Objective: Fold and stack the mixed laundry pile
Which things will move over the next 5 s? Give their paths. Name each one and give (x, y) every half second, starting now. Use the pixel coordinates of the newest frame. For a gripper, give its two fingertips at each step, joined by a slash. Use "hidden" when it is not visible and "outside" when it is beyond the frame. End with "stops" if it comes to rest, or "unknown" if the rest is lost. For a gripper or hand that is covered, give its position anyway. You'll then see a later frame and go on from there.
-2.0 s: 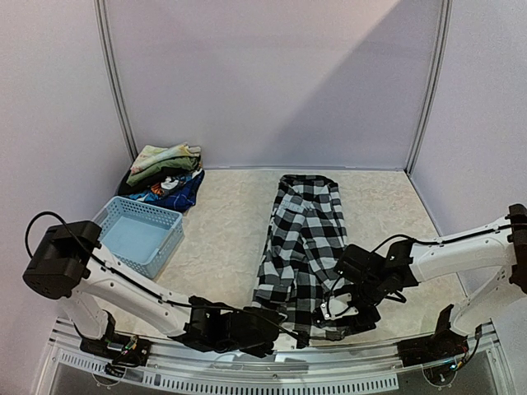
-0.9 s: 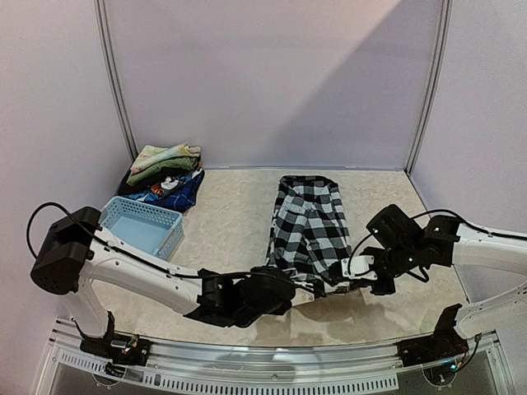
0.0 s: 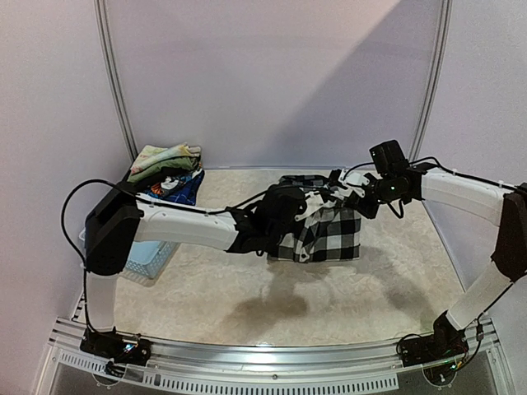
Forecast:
robot's left gripper: (291, 198)/(291, 198) (288, 191)/(288, 191) (288, 196)/(288, 196) (286, 194)/(286, 194) (283, 191)/(287, 197) (273, 178)/(283, 194) (284, 191)/(289, 201) (283, 212)/(287, 212) (282, 213)/(287, 211) (286, 192)/(291, 191) (294, 237)/(297, 234)
robot's right gripper: (347, 204)/(348, 202) (340, 200)/(341, 199) (335, 202)/(336, 201) (334, 202)/(335, 200) (333, 203)/(335, 200) (339, 199)/(347, 190) (345, 204)/(348, 196) (328, 225)/(330, 224) (324, 233)/(327, 235) (333, 223)/(335, 225) (326, 246)/(329, 250)

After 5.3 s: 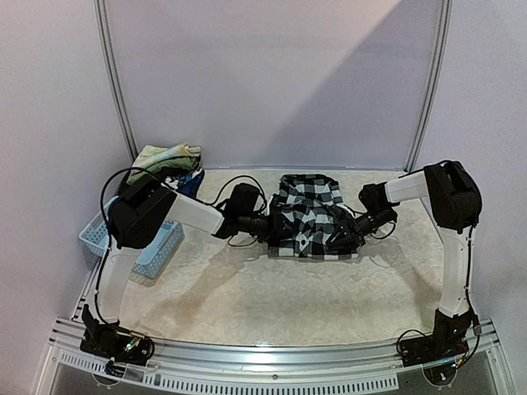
robot's left gripper: (293, 234)/(298, 231) (278, 189)/(284, 187) (277, 214)/(280, 213) (280, 208)/(282, 207) (276, 186)/(281, 183) (280, 220)/(283, 238) (279, 239)/(278, 257) (278, 245)/(276, 258) (277, 250)/(277, 250) (284, 233)/(284, 233) (292, 211)/(292, 211)
robot's right gripper: (328, 244)/(331, 248) (326, 194)/(329, 195) (320, 207)/(324, 208) (324, 201)/(329, 202) (330, 189)/(338, 188) (345, 245)/(345, 225) (339, 259)/(334, 236) (341, 258)/(338, 238) (342, 247)/(342, 244) (355, 242)/(355, 238) (357, 219)/(357, 217)

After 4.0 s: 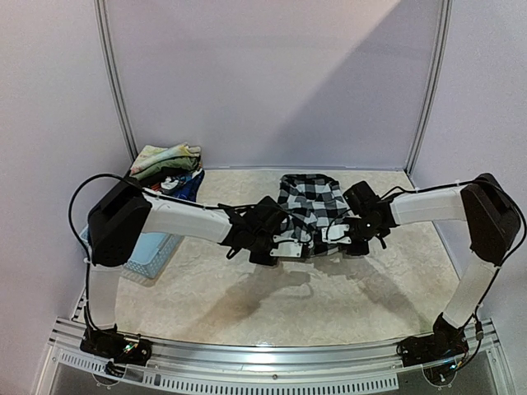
black and white plaid shirt: (312, 216) (315, 216) (318, 216) (320, 216) (320, 217) (320, 219) (319, 226) (319, 235) stops
robot's left gripper: (277, 251)/(277, 252) (284, 232)/(284, 232) (292, 213)/(292, 213) (281, 184)/(287, 188) (280, 163)/(289, 167) (294, 211)/(298, 211) (285, 228)/(288, 228) (269, 233)/(277, 238) (295, 247)/(297, 269) (304, 255)/(304, 267) (313, 242)/(313, 243)
robot's right gripper: (342, 248)/(342, 245) (354, 241)/(354, 238) (357, 222)/(357, 220) (339, 189)/(342, 181) (346, 174)/(355, 167) (332, 206)/(339, 213) (332, 209)/(338, 219) (334, 204)/(345, 208) (352, 218)/(360, 206) (357, 227)/(365, 213) (364, 228)/(370, 213)

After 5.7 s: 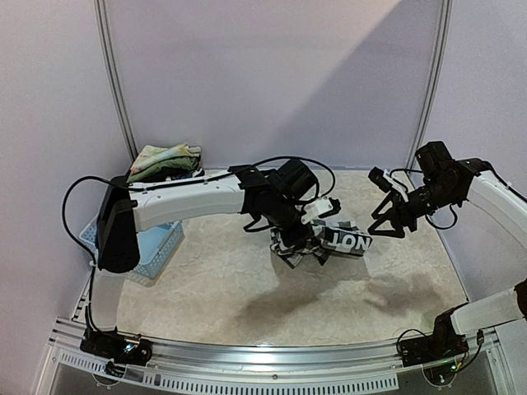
black and white plaid shirt: (319, 241) (292, 216) (266, 195) (261, 186) (236, 169) (254, 191) (271, 212) (281, 235) stops
robot's left gripper: (307, 236)/(308, 237) (303, 211)/(303, 211) (239, 197)/(241, 195) (245, 186)/(246, 185) (229, 136)/(230, 135) (235, 160)/(235, 159) (266, 154)/(266, 153) (270, 238)/(290, 213) (211, 185)/(237, 185) (228, 216)/(252, 211) (241, 231)/(255, 226)
robot's right gripper: (370, 232)/(374, 216) (370, 235)/(374, 221) (370, 235)/(374, 220) (370, 235)/(373, 220) (370, 237)/(373, 222) (372, 240)/(375, 225) (373, 240)/(377, 225) (373, 241)/(377, 226) (355, 225)/(366, 218) (324, 226)/(336, 235) (307, 230)/(314, 235)

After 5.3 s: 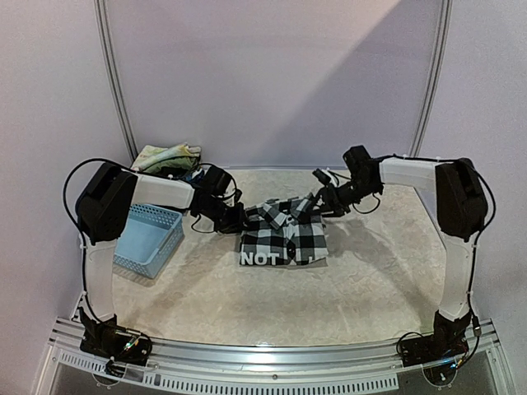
black and white plaid shirt: (284, 233) (284, 235) (284, 237) (282, 236) (280, 233) (263, 215) (233, 188) (215, 163) (205, 139) (184, 131) (165, 131)
robot's left gripper: (247, 230)/(250, 229) (248, 231)/(248, 231) (234, 228)/(250, 221) (245, 231)/(262, 221) (261, 225)/(268, 219) (256, 192)/(257, 192) (220, 167)/(221, 168) (210, 144)/(212, 145) (201, 121)/(202, 121) (168, 118)/(169, 118) (145, 129)/(146, 129)
robot's right gripper: (306, 214)/(313, 218) (320, 191)/(330, 191) (312, 212)/(318, 211) (302, 229)/(307, 230) (299, 227)/(305, 229) (321, 220)/(328, 219) (334, 228)/(340, 224) (335, 235)/(341, 232) (334, 241)/(340, 238) (330, 246)/(336, 242) (324, 256)/(329, 252)

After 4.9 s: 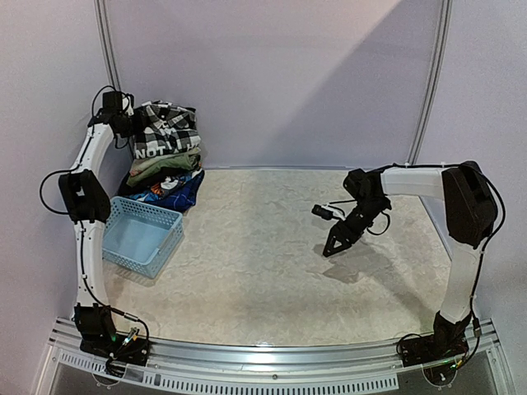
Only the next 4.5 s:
black and white plaid shirt: (166, 130) (165, 137) (165, 142) (165, 145) (165, 146) (166, 146) (168, 144) (170, 143) (170, 151) (170, 151)
robot's left gripper: (146, 125)/(147, 124) (142, 130)/(143, 129) (147, 111)/(166, 109) (171, 126)/(191, 130) (175, 136)/(188, 141) (177, 138)/(190, 144) (184, 146)/(184, 146) (178, 131)/(178, 131) (182, 151)/(182, 151) (177, 135)/(192, 143)
robot's right gripper: (325, 255)/(331, 251) (322, 261)/(328, 256) (322, 265)/(328, 260) (322, 265)/(328, 260) (321, 267)/(326, 262) (322, 268)/(327, 263) (322, 268)/(327, 263) (324, 267)/(328, 262) (324, 266)/(329, 261) (326, 262)/(330, 257)

